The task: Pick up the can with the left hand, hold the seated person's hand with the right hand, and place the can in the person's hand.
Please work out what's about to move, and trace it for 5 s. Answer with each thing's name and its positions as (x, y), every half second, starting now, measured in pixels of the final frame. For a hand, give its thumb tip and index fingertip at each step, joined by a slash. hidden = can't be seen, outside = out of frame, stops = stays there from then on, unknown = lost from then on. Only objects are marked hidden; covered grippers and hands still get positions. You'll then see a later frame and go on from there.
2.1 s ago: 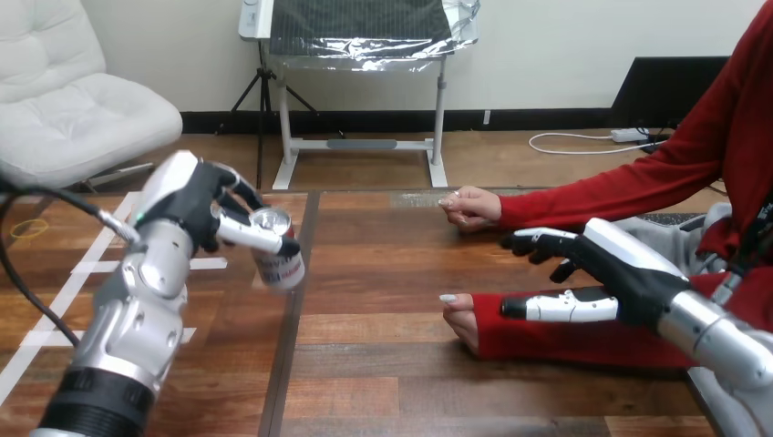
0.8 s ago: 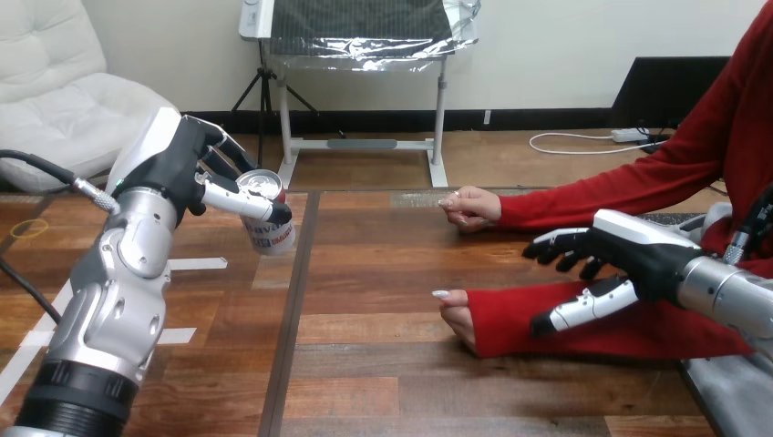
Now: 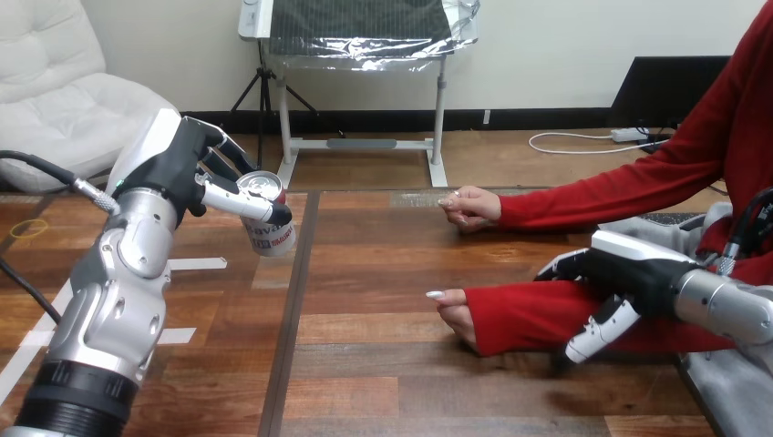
right robot hand: (558, 367)/(534, 280) (557, 380)/(541, 285) (548, 380)/(536, 285) (534, 376)/(525, 284) (521, 374)/(511, 284) (516, 372)/(507, 285) (516, 367)/(511, 287) (518, 366)/(516, 284) (521, 361)/(521, 280) (519, 358)/(521, 277) (516, 354)/(521, 276)
human hand on the left: (428, 295)/(438, 310) (426, 295)/(437, 309) (426, 294)/(437, 309) (425, 293)/(437, 309) (423, 292)/(436, 307) (425, 292)/(437, 309) (435, 285)/(445, 308) (451, 264)/(454, 295) (459, 250)/(456, 283) (454, 247)/(453, 280) (449, 247)/(449, 279)

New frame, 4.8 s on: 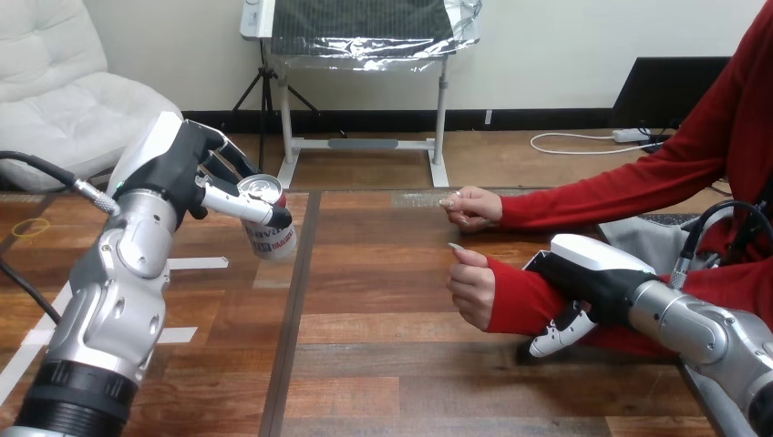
red and white drink can: (268, 217) (268, 217) (269, 218) (270, 218) (270, 218) (271, 219) (273, 220) (275, 222) (279, 224) (287, 228) (310, 237)
left robot hand: (291, 220)/(258, 174) (291, 221)/(258, 175) (292, 221)/(259, 175) (292, 222)/(261, 175) (293, 222)/(262, 175) (294, 223)/(263, 176) (294, 224)/(264, 177) (297, 226)/(267, 178) (300, 227)/(270, 179) (309, 232)/(279, 183) (330, 239)/(301, 193)
right robot hand: (517, 356)/(521, 276) (515, 352)/(521, 276) (513, 347)/(521, 274) (510, 342)/(521, 272) (507, 338)/(521, 271) (505, 332)/(521, 266) (503, 325)/(522, 260) (503, 323)/(521, 258) (504, 325)/(520, 259) (501, 322)/(516, 256) (489, 314)/(505, 247)
human hand on the left: (451, 245)/(451, 278) (447, 249)/(448, 280) (445, 249)/(444, 279) (444, 244)/(439, 275) (443, 240)/(435, 271) (440, 234)/(424, 265) (436, 228)/(413, 258) (433, 230)/(409, 258) (431, 237)/(409, 264) (426, 238)/(406, 264) (418, 223)/(388, 261)

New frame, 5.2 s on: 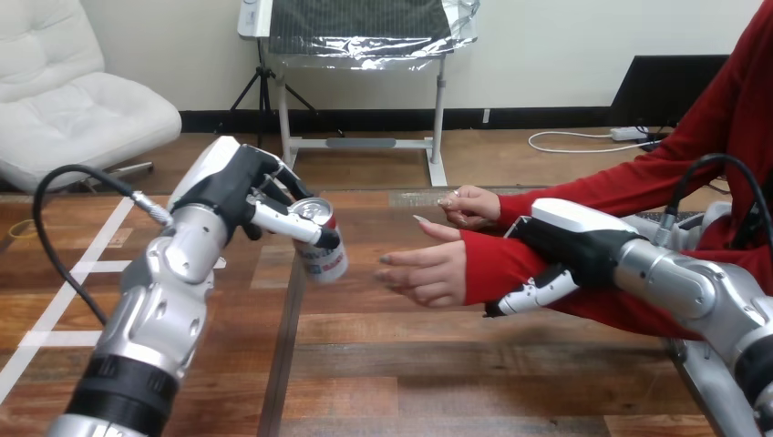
red and white drink can: (319, 240) (334, 235) (345, 234) (349, 240) (348, 249) (350, 259) (356, 266) (362, 269) (365, 264) (367, 257) (370, 252)
left robot hand: (338, 241)/(309, 197) (354, 237)/(328, 192) (366, 235)/(340, 190) (370, 239)/(343, 195) (368, 246)/(342, 203) (369, 256)/(345, 214) (373, 262)/(353, 225) (377, 264)/(359, 227) (382, 260)/(363, 222) (388, 253)/(366, 215) (393, 248)/(369, 209)
right robot hand: (484, 310)/(500, 244) (474, 305)/(491, 238) (468, 302)/(484, 235) (462, 303)/(477, 235) (454, 304)/(470, 236) (443, 304)/(459, 234) (437, 307)/(453, 236) stops
human hand on the left: (414, 217)/(380, 260) (405, 215)/(365, 268) (401, 212)/(358, 271) (396, 213)/(353, 273) (390, 216)/(349, 276) (380, 216)/(338, 277) (375, 221)/(335, 281) (379, 229)/(336, 284) (382, 237)/(332, 282) (386, 237)/(329, 275) (391, 233)/(340, 267)

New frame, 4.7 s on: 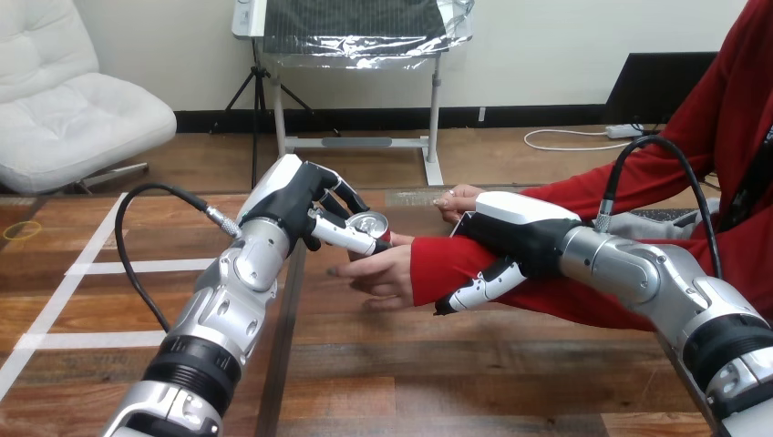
red and white drink can: (368, 254) (371, 251) (373, 247) (376, 244) (379, 242) (380, 241) (378, 242) (375, 243) (374, 244) (374, 247) (379, 262)
left robot hand: (390, 250)/(367, 211) (394, 246)/(370, 208) (398, 242)/(372, 203) (400, 239)/(374, 199) (401, 236)/(377, 198) (406, 225)/(386, 185) (423, 190)/(398, 149) (415, 147)/(394, 119) (386, 106)/(380, 100) (355, 91)/(358, 99) (325, 118)/(332, 125)
right robot hand: (434, 308)/(451, 239) (434, 308)/(451, 239) (435, 307)/(452, 238) (436, 307)/(453, 237) (439, 307)/(456, 236) (440, 306)/(457, 234) (432, 303)/(451, 230) (425, 298)/(445, 226) (420, 290)/(442, 223) (414, 279)/(435, 221) (410, 263)/(415, 227)
human hand on the left: (389, 235)/(329, 272) (392, 232)/(348, 265) (394, 227)/(355, 258) (396, 223)/(357, 255) (399, 221)/(359, 253) (401, 219)/(359, 252) (396, 218)/(356, 253) (390, 217)/(354, 255) (387, 217)/(353, 257) (385, 220)/(354, 262) (389, 235)/(360, 281)

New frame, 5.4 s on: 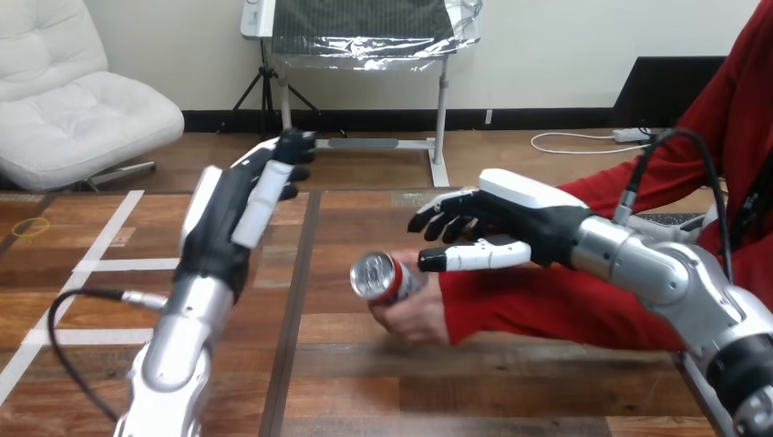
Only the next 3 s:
red and white drink can: (390, 280) (412, 311) (427, 314) (440, 309) (440, 304) stops
left robot hand: (296, 130)/(315, 138) (268, 159)/(298, 162) (255, 185)/(289, 182) (245, 211)/(281, 202) (240, 209)/(279, 192) (235, 206)/(278, 184) (232, 199)/(279, 180)
right robot hand: (418, 261)/(408, 228) (437, 255)/(423, 214) (471, 233)/(445, 173) (508, 208)/(469, 124) (523, 236)/(469, 145) (536, 258)/(470, 159) (543, 254)/(470, 150)
human hand on the left: (394, 254)/(371, 305) (416, 281)/(393, 334) (437, 285)/(405, 332) (459, 284)/(414, 324) (462, 282)/(416, 317) (465, 281)/(416, 311) (463, 281)/(415, 310)

